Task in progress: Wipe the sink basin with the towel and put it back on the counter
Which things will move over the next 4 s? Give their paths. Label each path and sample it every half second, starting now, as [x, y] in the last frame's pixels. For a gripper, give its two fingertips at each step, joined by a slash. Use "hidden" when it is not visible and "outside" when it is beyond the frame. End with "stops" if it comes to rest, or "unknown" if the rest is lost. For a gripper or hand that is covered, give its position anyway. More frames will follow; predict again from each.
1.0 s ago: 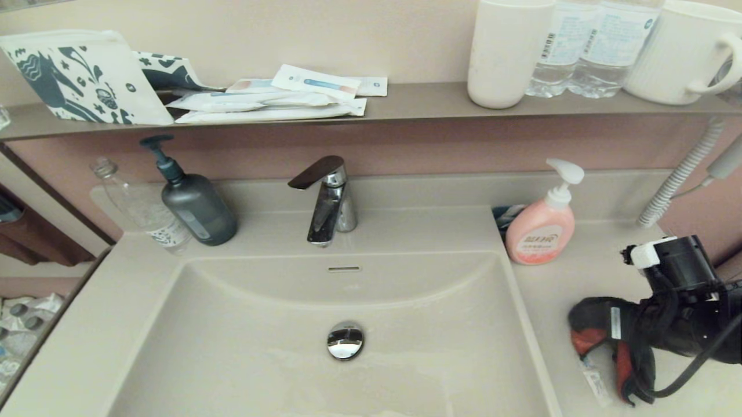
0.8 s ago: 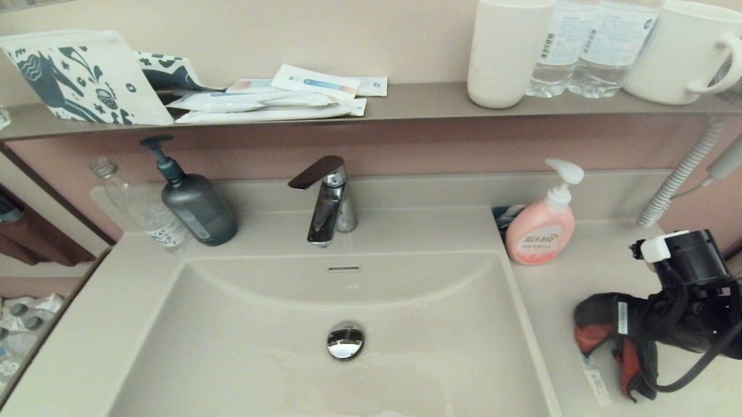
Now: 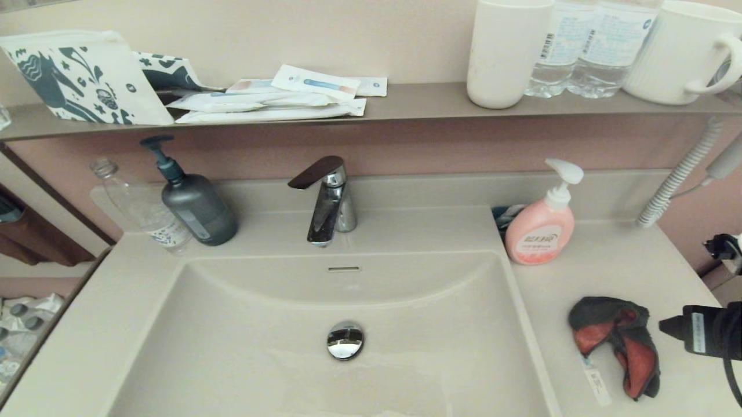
robot's right gripper: [649, 319]/[721, 330] [710, 324]/[712, 324] outside outside outside outside outside outside outside

